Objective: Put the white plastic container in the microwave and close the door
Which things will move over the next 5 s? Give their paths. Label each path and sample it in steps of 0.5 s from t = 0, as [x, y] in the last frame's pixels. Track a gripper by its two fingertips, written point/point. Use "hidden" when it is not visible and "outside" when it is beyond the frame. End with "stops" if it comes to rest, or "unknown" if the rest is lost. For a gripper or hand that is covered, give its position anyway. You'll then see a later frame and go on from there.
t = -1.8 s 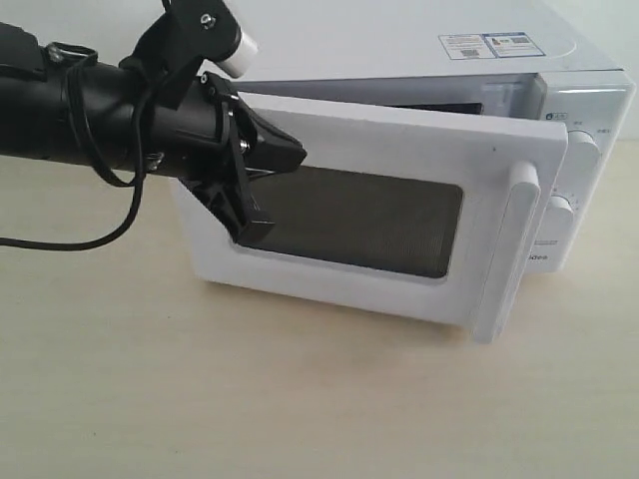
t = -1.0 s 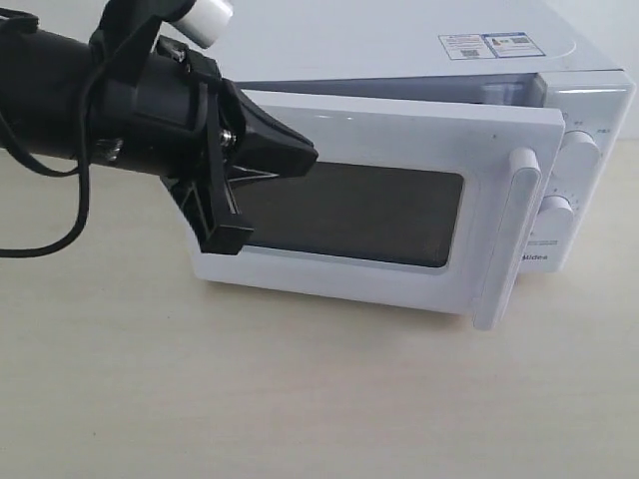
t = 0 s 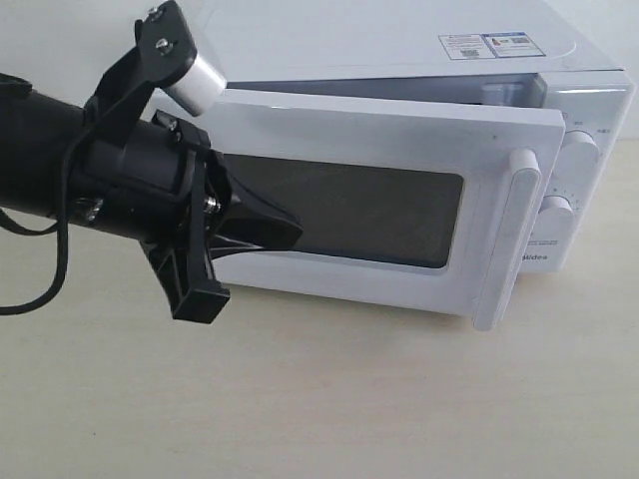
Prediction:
white microwave door: [351, 203] [351, 203] [351, 203] [351, 203] [351, 203] [351, 203] [351, 203] [351, 201] [349, 195] [347, 189] [346, 186]
robot's left gripper: [301, 232]/[302, 235] [301, 217]/[303, 220] stops
robot's right gripper: outside outside outside outside outside [523, 254]/[524, 254] [431, 165]/[431, 165] [445, 149]/[445, 149] [465, 129]/[466, 129] [460, 120]/[460, 120] [458, 124]/[458, 125]

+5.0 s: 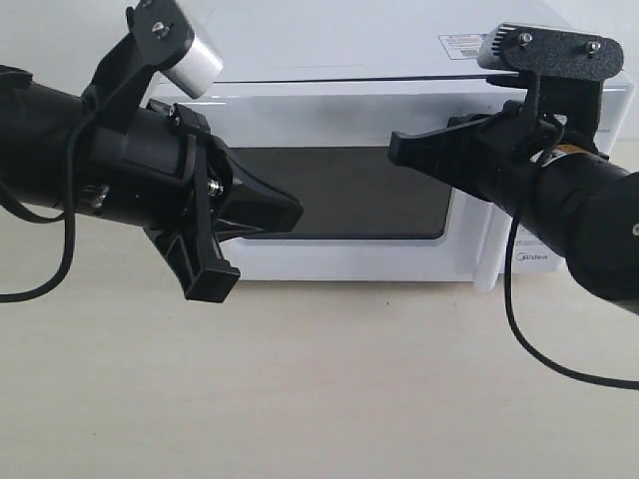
robot's right gripper: [458, 124]/[458, 125] [464, 123]/[465, 123] [473, 118]/[473, 118] [450, 98]/[450, 98] [384, 244]/[385, 244] [383, 256]/[384, 256] [404, 252]/[404, 252] [613, 271]/[613, 271] outside outside outside

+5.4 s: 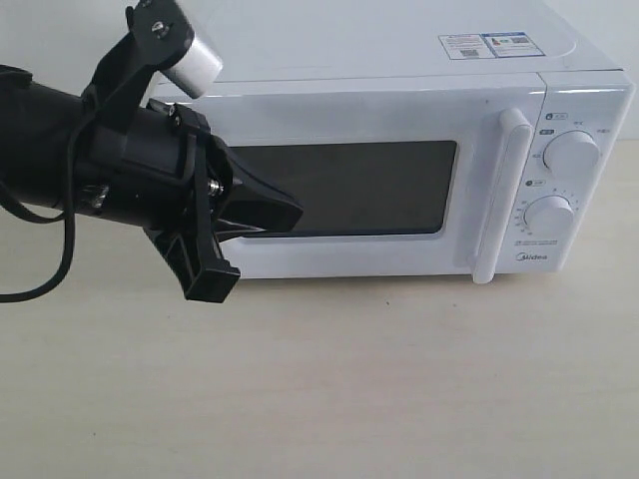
robot's left gripper: [300, 215]/[302, 219] [300, 215]/[302, 219] [300, 215]/[302, 219] [300, 215]/[302, 219] [270, 159]/[272, 161] outside outside outside outside outside outside

